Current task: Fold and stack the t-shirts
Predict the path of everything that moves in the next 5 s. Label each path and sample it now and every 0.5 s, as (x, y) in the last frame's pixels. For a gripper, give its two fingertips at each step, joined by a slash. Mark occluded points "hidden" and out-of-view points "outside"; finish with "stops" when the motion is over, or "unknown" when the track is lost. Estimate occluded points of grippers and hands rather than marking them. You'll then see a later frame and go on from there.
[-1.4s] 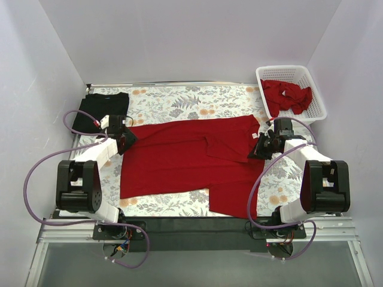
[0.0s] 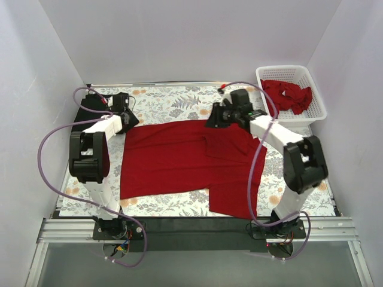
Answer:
red t-shirt: (196, 161) (195, 161) (194, 160) (193, 160) (193, 160) (193, 160) (193, 160) (193, 160) (195, 154) (197, 148) (197, 148)
robot's left gripper: (131, 127)/(136, 123) (133, 130)/(138, 127) (132, 125)/(137, 122) (129, 125)/(140, 118) (130, 130)/(140, 124) (129, 142)/(136, 137) (122, 148)/(135, 138) (124, 148)/(136, 139) (128, 135)/(140, 125) (121, 145)/(135, 134) (119, 176)/(131, 166)
robot's right gripper: (204, 125)/(209, 125) (177, 133)/(180, 132) (179, 137)/(182, 137) (183, 134)/(187, 134) (208, 120)/(213, 120) (235, 126)/(239, 127) (238, 126)/(243, 127) (240, 140)/(245, 141) (243, 127)/(249, 128) (243, 125)/(252, 127) (250, 155)/(260, 156)

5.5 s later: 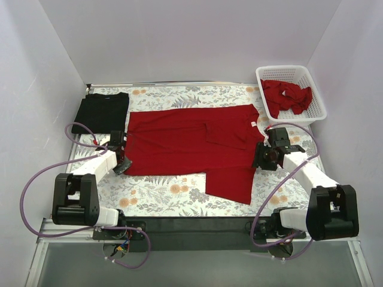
red t-shirt: (197, 148) (198, 148) (198, 149) (199, 147) (199, 140) (199, 137) stops
robot's left gripper: (123, 172)/(126, 169) (124, 170)/(126, 169) (124, 171)/(125, 169) (121, 168)/(123, 167) (124, 157)/(126, 155) (125, 152)/(127, 151) (126, 150)/(128, 148) (126, 147)/(129, 145) (126, 148)/(128, 146) (125, 149)/(128, 147) (119, 149)/(129, 140)
robot's right gripper: (253, 166)/(262, 168) (251, 168)/(257, 169) (256, 168)/(257, 168) (258, 161)/(259, 161) (256, 147)/(257, 148) (257, 142)/(258, 143) (255, 142)/(256, 143) (255, 139)/(257, 140) (253, 134)/(255, 135) (254, 137)/(255, 137) (253, 131)/(261, 133)

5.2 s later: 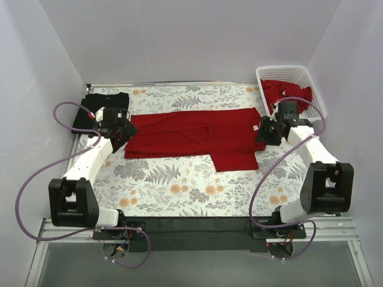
robot's left gripper: (121, 146)/(135, 133) (184, 162)/(201, 156) (202, 167)/(217, 165) (215, 167)/(221, 167) (211, 160)/(213, 159) (208, 133)/(210, 133) (204, 131)/(205, 131) (201, 129)/(202, 128) (199, 129)/(201, 128) (190, 132)/(203, 126) (147, 144)/(156, 137)
robot's right gripper: (255, 141)/(264, 143) (254, 161)/(262, 164) (252, 164)/(259, 167) (252, 166)/(255, 166) (250, 145)/(251, 145) (241, 114)/(242, 114) (237, 110)/(238, 110) (234, 108)/(235, 109) (234, 116)/(235, 116) (235, 119)/(240, 120) (205, 125)/(210, 123)

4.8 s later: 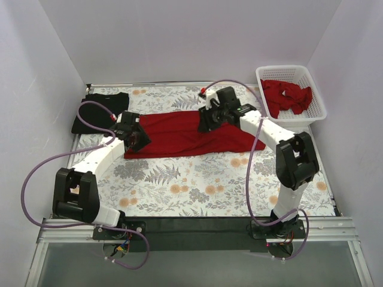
robot's left gripper: (143, 147)/(150, 142) (138, 151)/(141, 148) (137, 155)/(141, 153) (131, 154)/(136, 150) (133, 159)/(139, 154) (137, 151)/(142, 148) (135, 155)/(138, 152) (132, 160)/(138, 156) (130, 159)/(136, 155) stops
robot's right gripper: (198, 130)/(203, 127) (171, 147)/(174, 141) (167, 152)/(171, 143) (166, 149)/(170, 140) (168, 139)/(173, 130) (174, 136)/(179, 128) (178, 142)/(183, 132) (196, 126)/(203, 119) (245, 136)/(250, 136) (255, 150)/(258, 151) (256, 143)/(259, 145)

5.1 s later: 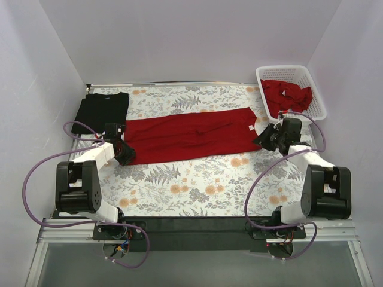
red t-shirt: (191, 136) (190, 137) (190, 138) (188, 140) (187, 146) (188, 152) (189, 150) (193, 144) stops
robot's left gripper: (130, 161)/(134, 157) (130, 162)/(134, 157) (121, 165)/(132, 154) (135, 131)/(146, 126) (136, 146)/(144, 139) (148, 183)/(158, 172) (137, 175)/(146, 169) (135, 174)/(145, 166) (135, 180)/(146, 171) (135, 181)/(147, 173) (136, 181)/(144, 175)
robot's right gripper: (253, 141)/(256, 142) (258, 146)/(261, 148) (248, 140)/(254, 142) (231, 143)/(238, 145) (229, 131)/(236, 132) (230, 113)/(238, 112) (208, 138)/(214, 136) (213, 129)/(219, 128) (212, 132)/(222, 129) (187, 184)/(193, 173) (186, 208)/(188, 195)

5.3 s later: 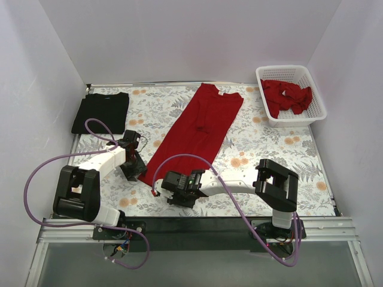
red t-shirt: (193, 144) (193, 144) (194, 144) (199, 135) (200, 131) (201, 130) (201, 130) (200, 132) (195, 138) stops
robot's left gripper: (136, 180)/(144, 175) (141, 176)/(143, 175) (139, 167)/(141, 165) (155, 139)/(157, 138) (167, 127)/(169, 126) (169, 128)/(171, 127) (159, 126)/(173, 118) (166, 139)/(173, 135) (164, 155)/(172, 151) (154, 171)/(168, 162) (156, 171)/(167, 165)
robot's right gripper: (186, 205)/(187, 201) (187, 203)/(187, 202) (183, 204)/(183, 203) (204, 164)/(205, 163) (215, 147)/(215, 146) (217, 145)/(218, 144) (208, 138)/(215, 131) (204, 144)/(207, 141) (218, 142)/(225, 140) (217, 175)/(226, 178) (211, 174)/(218, 178)

